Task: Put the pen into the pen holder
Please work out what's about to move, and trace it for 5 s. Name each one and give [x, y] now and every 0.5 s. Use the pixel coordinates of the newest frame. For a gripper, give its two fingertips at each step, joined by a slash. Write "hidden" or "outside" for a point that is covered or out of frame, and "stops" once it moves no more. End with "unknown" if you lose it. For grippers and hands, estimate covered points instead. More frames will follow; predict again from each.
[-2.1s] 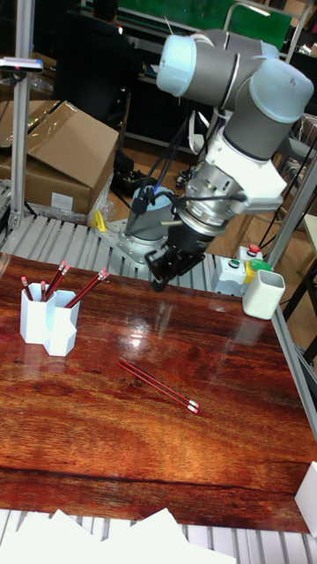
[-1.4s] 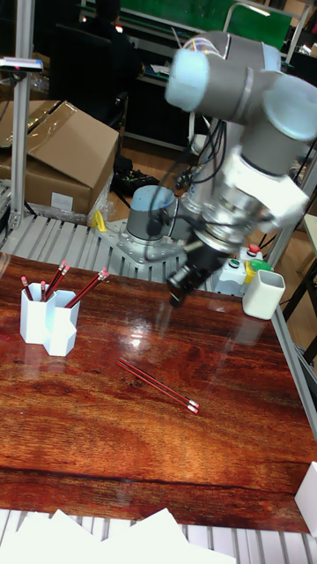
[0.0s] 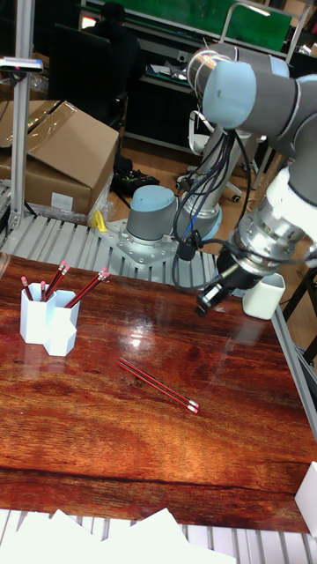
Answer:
black two-finger gripper: [199, 315]/[202, 312] [194, 368]/[196, 365] [190, 395]/[192, 392] [187, 404]/[190, 401] [184, 414]/[187, 410] [182, 416]/[185, 409] [180, 419]/[183, 408] [177, 421]/[182, 406] [176, 413]/[179, 406] [175, 407]/[178, 403] [174, 402]/[176, 398]

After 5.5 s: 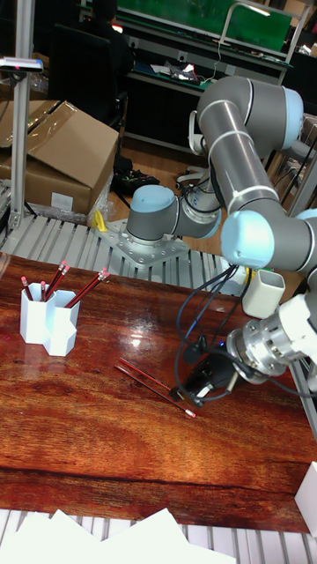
black two-finger gripper: [173, 397]/[175, 394] [169, 399]/[173, 392] [166, 401]/[171, 391] [162, 402]/[169, 389] [161, 404]/[168, 390] [160, 406]/[167, 391] [159, 407]/[167, 392] [160, 408]/[167, 393] [161, 408]/[168, 394] [163, 406]/[168, 395] [165, 405]/[168, 397]

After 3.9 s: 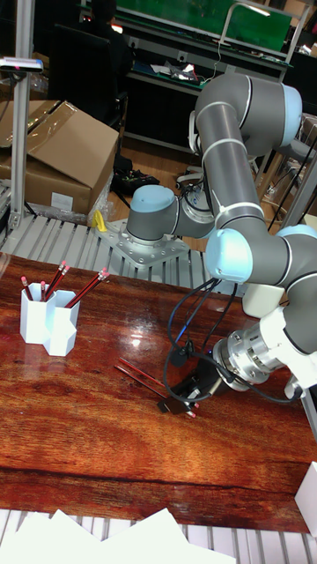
red pencil with pink eraser: [155, 391] [155, 391] [155, 391] [155, 391] [155, 387] [153, 379] [146, 348] [160, 362] [161, 357] [154, 340] [147, 323]
black two-finger gripper: [161, 408]/[168, 394] [163, 407]/[168, 395] [164, 405]/[168, 397] [166, 403]/[168, 398] [168, 399]/[170, 395] [168, 390]/[170, 386] [161, 359]/[163, 356] [173, 371]/[175, 368] [173, 365]/[176, 362] [166, 347]/[169, 344] [159, 329]/[162, 327]

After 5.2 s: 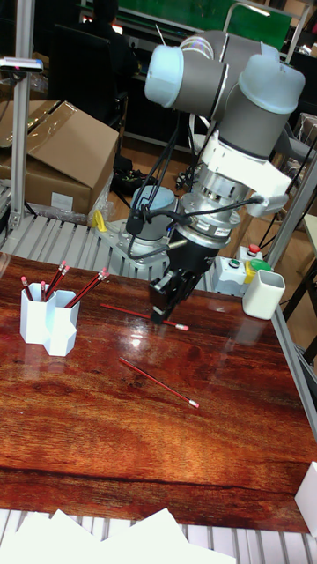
red pencil with pink eraser: [145, 317] [140, 315] [140, 297] [143, 260] [138, 254] [132, 247] [121, 235] [109, 222] [100, 215] [98, 227] [95, 240]
black two-finger gripper: [156, 322]/[159, 320] [150, 321]/[153, 319] [148, 302]/[152, 300] [152, 262]/[156, 260] [147, 254]/[151, 252] [141, 245]/[145, 243] [128, 232]/[133, 231] [116, 219]/[120, 218] [105, 211]/[110, 210] [103, 223]/[108, 222] [100, 235]/[105, 233]

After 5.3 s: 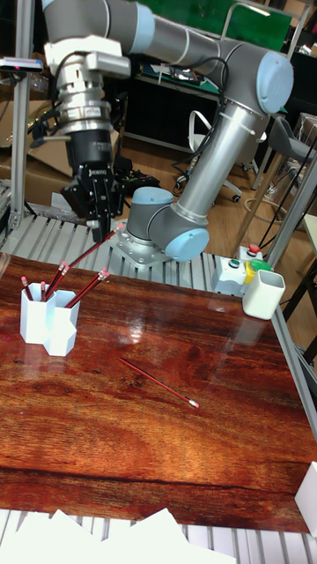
red pencil with pink eraser: [94, 248] [92, 259] [91, 265] [90, 268] [90, 270] [85, 272] [76, 275] [73, 281] [71, 287] [67, 294] [64, 300]
black two-finger gripper: [99, 242]/[104, 240] [97, 253]/[102, 251] [96, 258]/[101, 257] [95, 260]/[101, 259] [95, 262]/[100, 261] [90, 264]/[95, 263] [82, 266]/[87, 265] [78, 271]/[84, 271] [75, 277]/[80, 276] [73, 278]/[78, 278] [71, 273]/[79, 273]

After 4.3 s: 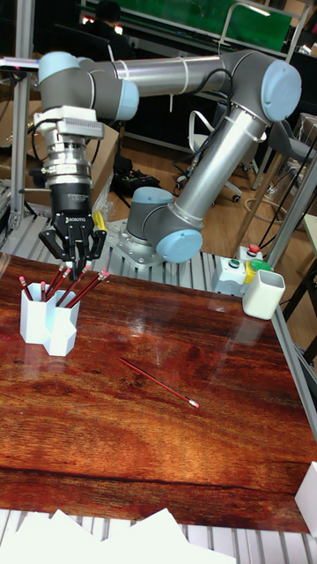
red pencil with pink eraser: [69, 291] [65, 298] [62, 304] [58, 311] stops
black two-finger gripper: [73, 280]/[78, 280] [71, 275]/[79, 275] [69, 270]/[79, 270] [67, 265]/[80, 265] [63, 266]/[81, 266] [59, 268]/[82, 268] [56, 263]/[81, 264] [51, 252]/[75, 252] [41, 230]/[56, 231] [45, 225]/[55, 226] [50, 220]/[55, 221]

